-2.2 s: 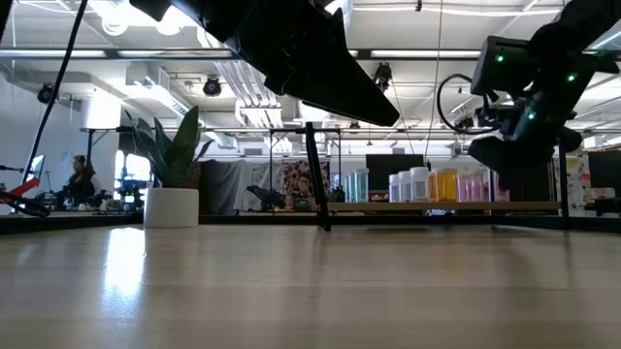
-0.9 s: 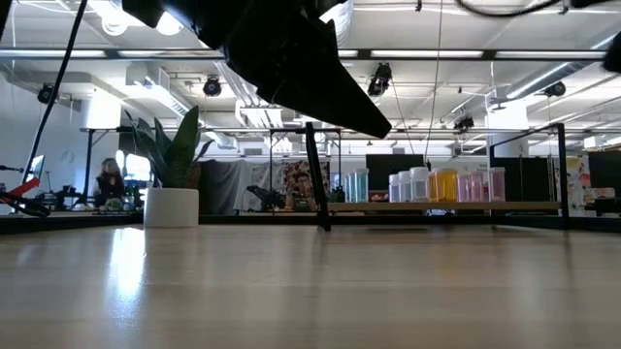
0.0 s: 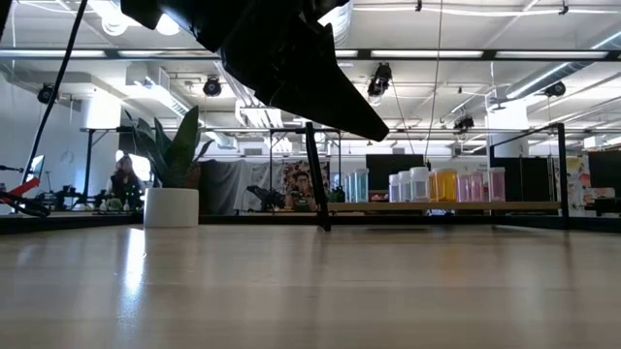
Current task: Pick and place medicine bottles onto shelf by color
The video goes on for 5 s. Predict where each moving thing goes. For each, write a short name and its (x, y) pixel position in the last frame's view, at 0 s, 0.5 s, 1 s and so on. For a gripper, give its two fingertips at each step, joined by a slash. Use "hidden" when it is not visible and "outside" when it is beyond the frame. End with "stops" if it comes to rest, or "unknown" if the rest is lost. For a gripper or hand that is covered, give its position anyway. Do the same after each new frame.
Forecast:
orange medicine bottle: hidden hidden hidden hidden hidden hidden (470, 154) (463, 177) (460, 181) stops
robot's right gripper: outside outside outside outside outside (577, 101)/(559, 105) (463, 145)/(468, 145) (464, 172)/(468, 171) (456, 173)/(461, 171) (456, 157)/(461, 156) (466, 105)/(471, 111)

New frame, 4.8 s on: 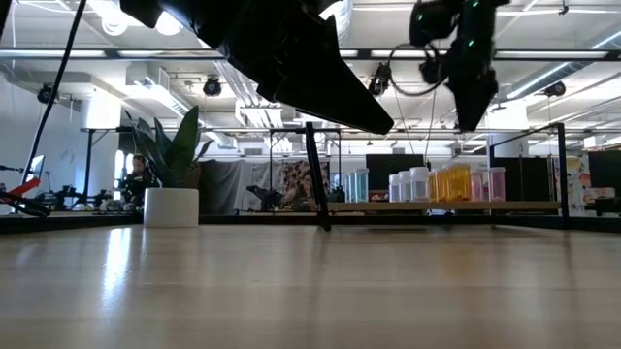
robot's left gripper: (382, 128)/(389, 127) (339, 75)/(349, 63) (238, 52)/(238, 45) (195, 70)/(195, 70) (177, 102)/(177, 102) (175, 101)/(175, 101) (173, 103)/(173, 103) (157, 89)/(157, 89) (156, 93)/(156, 93) (157, 101)/(157, 101) (158, 105)/(158, 105)
robot's right gripper: (461, 129)/(468, 131) (482, 60)/(477, 78) (527, 24)/(508, 42) (551, 38)/(551, 38) (535, 69)/(535, 69) (515, 82)/(514, 82) (504, 93)/(504, 93) stops

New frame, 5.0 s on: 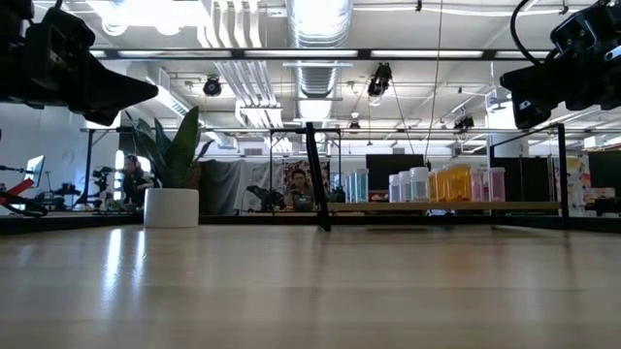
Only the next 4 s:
robot's left gripper: (158, 105)/(158, 105) (159, 54)/(159, 54) (147, 57)/(147, 57) (149, 66)/(149, 66) stops

